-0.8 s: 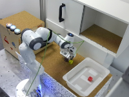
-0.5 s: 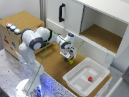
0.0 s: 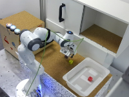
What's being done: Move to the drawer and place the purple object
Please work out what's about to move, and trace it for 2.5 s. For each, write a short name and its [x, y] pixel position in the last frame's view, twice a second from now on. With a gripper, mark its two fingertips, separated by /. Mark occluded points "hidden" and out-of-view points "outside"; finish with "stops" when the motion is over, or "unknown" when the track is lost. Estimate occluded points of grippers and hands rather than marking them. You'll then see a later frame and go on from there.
purple block: [66, 57] [61, 47] [56, 38] [50, 32] [45, 33] [41, 35]
gripper: [69, 54]/[67, 53] [67, 41]/[65, 40] [61, 32]/[58, 32] [51, 27]/[48, 28] [44, 29]/[42, 30] [43, 32]/[40, 33]

